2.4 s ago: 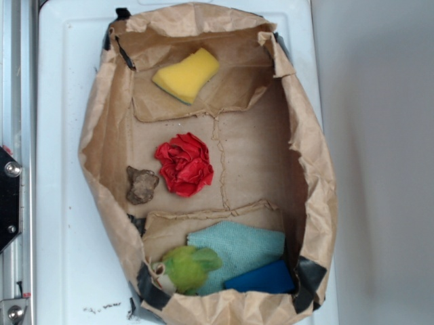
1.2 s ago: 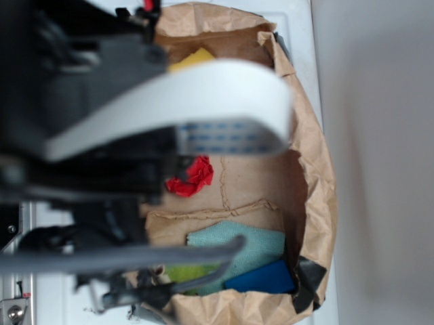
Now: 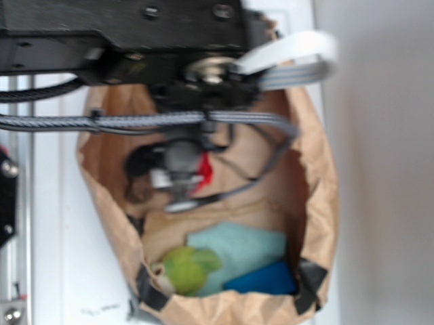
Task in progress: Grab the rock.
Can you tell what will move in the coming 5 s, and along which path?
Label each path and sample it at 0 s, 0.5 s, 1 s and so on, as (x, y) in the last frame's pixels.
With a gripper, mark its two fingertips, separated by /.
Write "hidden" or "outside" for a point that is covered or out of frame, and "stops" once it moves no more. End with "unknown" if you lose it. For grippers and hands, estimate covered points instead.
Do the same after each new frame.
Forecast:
robot's right gripper: (186, 72)/(200, 145) (179, 72)/(188, 141) (180, 72)/(189, 140) (173, 87)/(181, 154) (167, 111)/(175, 177) (180, 127)/(186, 193) (178, 143)/(184, 207) (175, 157)/(182, 220) (182, 175)/(189, 236) (191, 175)/(197, 233) (194, 169)/(199, 227)

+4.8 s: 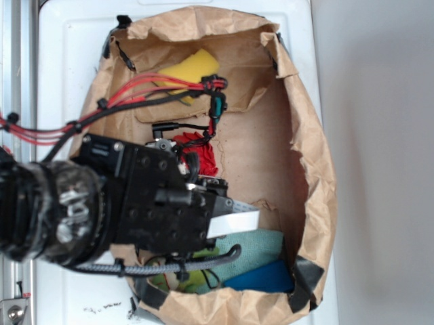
red crumpled paper: (189, 163) (193, 166) (197, 169) stops
robot's right gripper: (192, 170)/(198, 228) (195, 169)/(200, 227) (192, 163)/(196, 222) (181, 100)/(192, 161) (178, 100)/(193, 161) (162, 104)/(174, 164) (156, 121)/(168, 182) (162, 134)/(173, 195) (166, 149)/(177, 209) (165, 156)/(176, 216) (170, 158)/(180, 217)

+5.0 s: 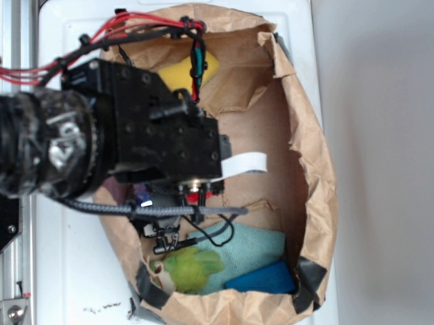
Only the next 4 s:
robot's right gripper: (170, 158)/(180, 217) (170, 168)/(178, 226) (170, 165)/(176, 224) (171, 165)/(177, 223) (173, 168)/(177, 225) (176, 180)/(178, 221) (175, 178)/(178, 220) (174, 166)/(177, 210) (191, 128)/(199, 180)

